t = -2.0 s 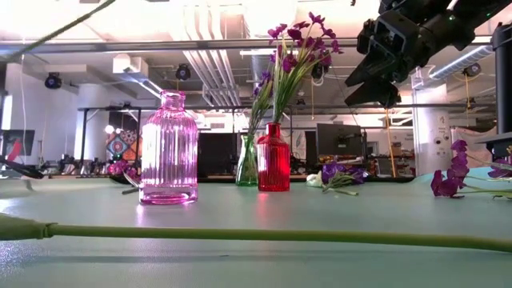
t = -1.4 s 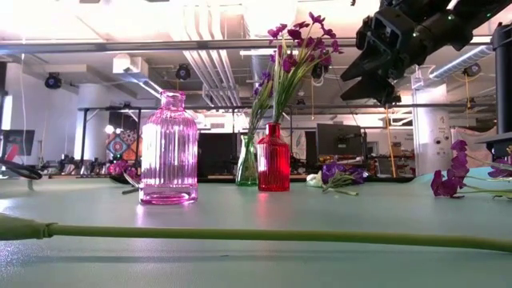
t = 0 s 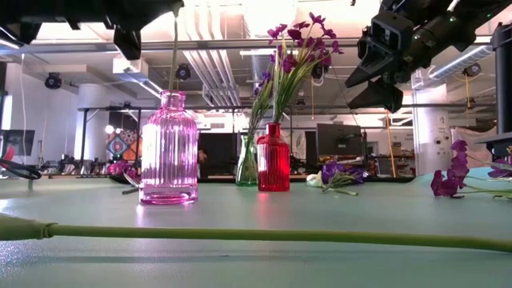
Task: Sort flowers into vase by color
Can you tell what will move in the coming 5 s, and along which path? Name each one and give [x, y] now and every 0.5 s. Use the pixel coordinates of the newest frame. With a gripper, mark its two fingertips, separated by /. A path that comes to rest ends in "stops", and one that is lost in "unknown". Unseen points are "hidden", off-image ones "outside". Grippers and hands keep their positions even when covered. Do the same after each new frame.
blue tulip: [174, 52] [173, 59] [167, 67] [160, 70] stops
magenta flower bunch: [474, 178] [474, 178] [474, 178] [474, 178] [474, 178] [474, 178] [474, 177] [464, 178] [442, 181] [436, 176] [422, 161]
robot's left gripper: [185, 2]/[185, 2] [182, 27]/[180, 18] [166, 53]/[155, 29] [132, 88]/[120, 66] [86, 109]/[71, 79] [61, 133]/[49, 105] [63, 133]/[48, 106] [66, 133]/[50, 108] [71, 133]/[56, 109] [73, 133]/[58, 110] [76, 133]/[61, 111]
robot's right gripper: [347, 83]/[350, 104] [356, 81]/[366, 104] [368, 86]/[385, 109] [373, 84]/[394, 107] [397, 76]/[427, 101] [441, 45]/[493, 64] outside outside [501, 196]/outside [499, 206]/outside [463, 174]/[465, 174]

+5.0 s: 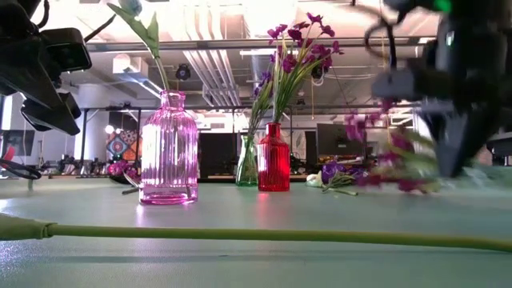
magenta flower bunch: [422, 160] [387, 90] [352, 20] [298, 36] [302, 32] [294, 44] [293, 46] [291, 50] [290, 54] [291, 61] [291, 59]
robot's left gripper: [76, 133]/[61, 111] [76, 133]/[62, 111] [75, 132]/[65, 108] [101, 116]/[96, 91] [105, 116]/[101, 91] [108, 116]/[107, 92] [110, 116]/[109, 92] [112, 117]/[113, 95] [118, 103]/[119, 78] [121, 87]/[126, 66] [122, 92]/[127, 72]
robot's right gripper: [457, 167]/[459, 167] [386, 93]/[388, 94] outside outside [306, 9]/[306, 9] [298, 21]/[298, 21] [294, 28]/[295, 28] [292, 38]/[294, 40] [290, 56]/[295, 60] [292, 78]/[299, 82] [291, 66]/[298, 74]

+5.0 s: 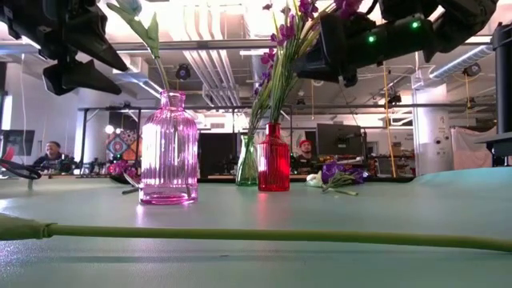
magenta flower bunch: [291, 59] [278, 59] [274, 64] [268, 75] [270, 78] stops
robot's left gripper: [122, 92]/[127, 72] [123, 93]/[128, 74] [121, 94]/[127, 76] [120, 96]/[125, 78] [120, 96]/[125, 78] [120, 95]/[127, 77] [120, 57]/[128, 40] [120, 47]/[128, 34] [119, 52]/[128, 41] stops
robot's right gripper: [291, 66]/[298, 74] [277, 66]/[280, 69] [276, 73]/[277, 74] [272, 94]/[273, 94] [273, 99]/[276, 100] [288, 92]/[296, 97] [306, 83]/[313, 90] [345, 105]/[355, 112] [356, 136]/[368, 142] [335, 172]/[349, 173] [343, 187]/[357, 190]

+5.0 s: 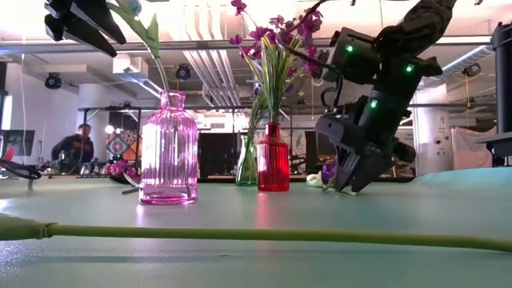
white tulip: [328, 184] [341, 174] [357, 160] [369, 165] [376, 188] [376, 188] [376, 188] [386, 186] [381, 160] [377, 138] [368, 97]
violet flower bunch: [342, 176] [344, 174] [346, 171] [348, 170] [348, 175] [349, 175] [349, 175] [354, 176] [362, 169] [371, 168] [387, 178]
robot's left gripper: [117, 54]/[125, 44] [115, 56]/[123, 46] [115, 57]/[122, 47] [115, 57]/[122, 47] [115, 57]/[122, 47] [113, 58]/[121, 49] [113, 58]/[121, 49] [113, 58]/[120, 49] [110, 59]/[117, 49] [96, 61]/[100, 49] [94, 59]/[98, 45]
robot's right gripper: [343, 187]/[357, 190] [384, 193]/[384, 193] [411, 135]/[411, 135] [439, 118]/[441, 120] [377, 118]/[385, 127] [341, 160]/[348, 161] [343, 186]/[350, 184] [364, 185]/[365, 185] [366, 150]/[366, 150] [372, 133]/[372, 133] [360, 104]/[360, 105]

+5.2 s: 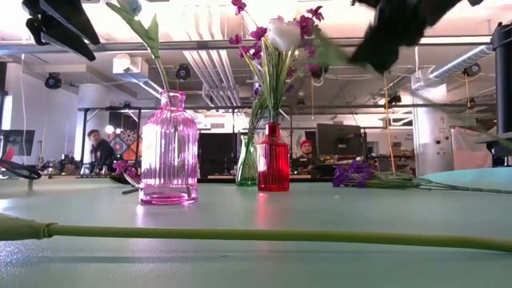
white tulip: [364, 72] [332, 24] [274, 27] [227, 30] [189, 37] [184, 45] [181, 54] [180, 61] [180, 69] stops
robot's right gripper: [350, 59]/[349, 60] outside outside outside outside outside outside outside outside/[192, 3] outside/[206, 11] [223, 2]/[230, 16]

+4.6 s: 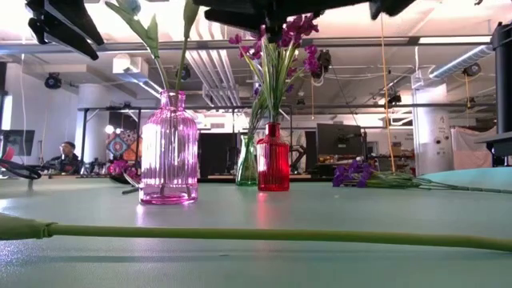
robot's left gripper: [98, 58]/[102, 46] [98, 58]/[103, 45] [99, 58]/[104, 46] [99, 58]/[103, 46] [80, 63]/[77, 49] [67, 70]/[64, 58] [88, 53]/[93, 40] [106, 37]/[118, 26] [115, 60]/[128, 56] [121, 121]/[133, 118] [129, 149]/[148, 145]
robot's right gripper: outside/[210, 11] [227, 3]/[233, 18] [251, 28]/[253, 42] [278, 1]/[273, 36] [348, 21]/[341, 58] [424, 17]/[427, 36] [385, 6]/[388, 22] [359, 7]/[360, 19] outside/[351, 11] stops

